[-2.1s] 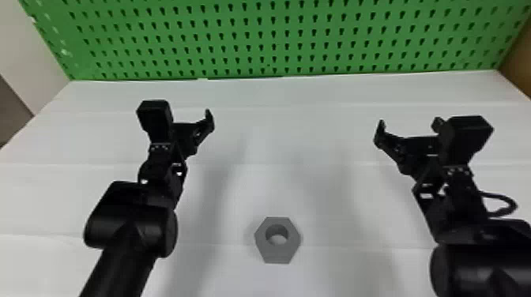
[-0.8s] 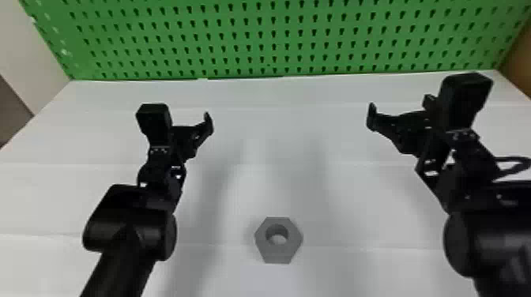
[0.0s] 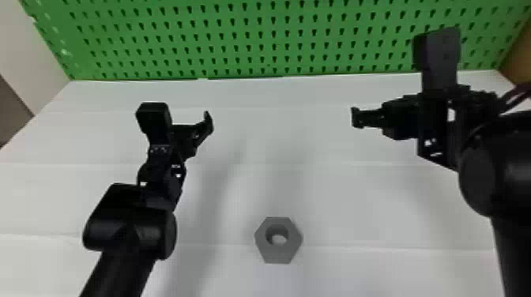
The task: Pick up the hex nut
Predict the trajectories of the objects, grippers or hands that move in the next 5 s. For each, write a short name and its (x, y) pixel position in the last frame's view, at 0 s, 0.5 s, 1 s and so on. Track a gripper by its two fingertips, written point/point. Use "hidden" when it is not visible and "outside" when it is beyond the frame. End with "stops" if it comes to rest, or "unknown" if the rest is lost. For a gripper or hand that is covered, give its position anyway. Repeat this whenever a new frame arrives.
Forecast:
robot's left gripper: (166, 114)/(209, 114) (166, 113)/(209, 112) (166, 111)/(208, 111) (164, 110)/(207, 110) (162, 108)/(205, 109) (160, 106)/(204, 107) (159, 100)/(203, 101) stops
robot's right gripper: (353, 115)/(401, 104) (341, 133)/(387, 122) (319, 129)/(363, 114) (297, 148)/(336, 132) (283, 167)/(318, 149) (280, 183)/(312, 163) (280, 198)/(311, 175) (281, 216)/(312, 192) (280, 228)/(309, 204) (280, 236)/(310, 212) (281, 240)/(311, 217)

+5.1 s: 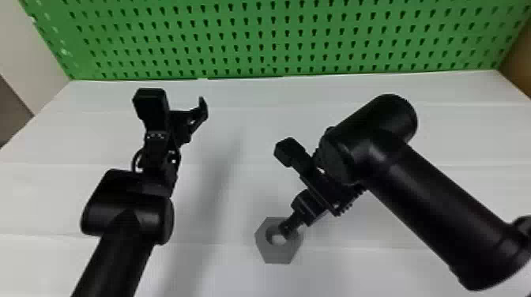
gray hex nut: (278, 240) (279, 238) (280, 237) (283, 232) (283, 226) (277, 218) (280, 189) (290, 157) (308, 128) (341, 113) (363, 116)
robot's right gripper: (281, 240)/(311, 217) (281, 244)/(312, 222) (277, 237)/(306, 218) (287, 231)/(296, 225) (284, 231)/(291, 227) (277, 220)/(284, 216) (281, 190)/(288, 187) (292, 158)/(299, 156) (312, 129)/(319, 128) (347, 112)/(356, 112) (384, 113)/(393, 114)

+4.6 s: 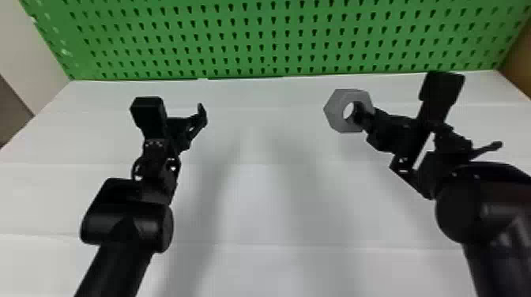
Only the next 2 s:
gray hex nut: (348, 110) (367, 117) (385, 124) (399, 129) (397, 127)
robot's right gripper: (355, 111)/(364, 112) (391, 114)/(401, 115) (410, 125)/(421, 126) stops

